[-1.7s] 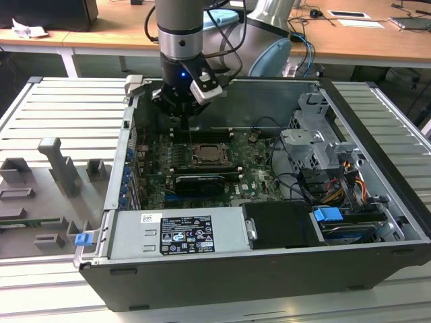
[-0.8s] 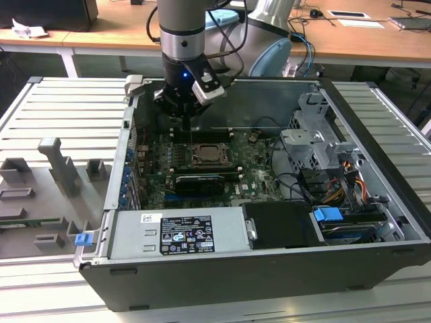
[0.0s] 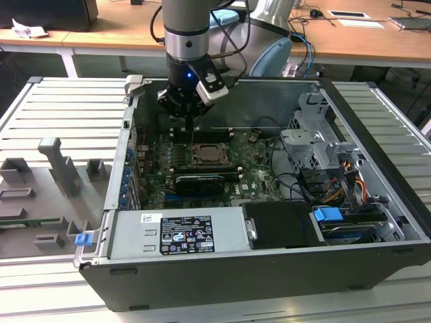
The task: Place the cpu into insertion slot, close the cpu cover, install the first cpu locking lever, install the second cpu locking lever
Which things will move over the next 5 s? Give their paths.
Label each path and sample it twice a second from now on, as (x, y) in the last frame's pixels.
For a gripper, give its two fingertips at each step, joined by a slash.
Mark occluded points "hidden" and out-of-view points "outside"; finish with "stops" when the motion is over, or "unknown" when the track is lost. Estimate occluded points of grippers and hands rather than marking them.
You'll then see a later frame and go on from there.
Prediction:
first metal CPU locking lever: (193, 135) (201, 137) (206, 138) stops
gripper: (188, 132)/(188, 132) (190, 132)/(190, 132) (194, 133)/(194, 133) (197, 133)/(197, 133) (200, 134)/(199, 134) (200, 134)/(200, 134) stops

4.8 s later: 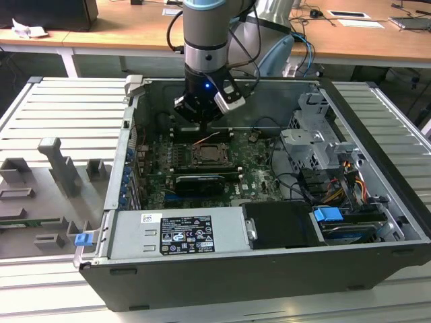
gripper: (202, 136)/(202, 136) (204, 136)/(204, 136) (205, 136)/(205, 136) (207, 137)/(207, 137) (208, 138)/(208, 138) (209, 139)/(209, 139) (211, 139)/(210, 139) (212, 140)/(212, 140) (214, 141)/(213, 141) stops

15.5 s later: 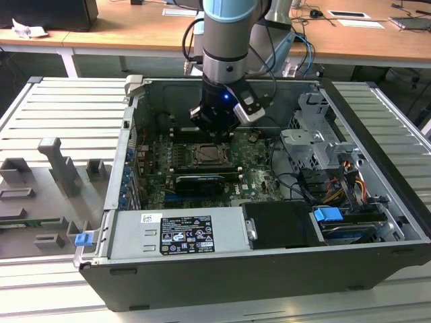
gripper: (217, 145)/(216, 146) (217, 146)/(217, 146) (217, 148)/(217, 148) (217, 148)/(217, 148) (218, 147)/(218, 147) (218, 150)/(218, 150) (219, 153)/(219, 154) (219, 153)/(219, 153) (219, 155)/(219, 155) (219, 157)/(219, 157) (220, 159)/(220, 159)

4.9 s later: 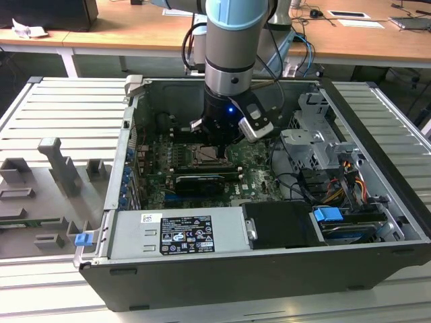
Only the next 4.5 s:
gripper: (220, 159)/(219, 159) (220, 160)/(220, 160) (220, 162)/(220, 162) (214, 162)/(214, 162) (205, 166)/(204, 166) (198, 168)/(198, 168) (196, 168)/(196, 168) (193, 168)/(193, 168) stops

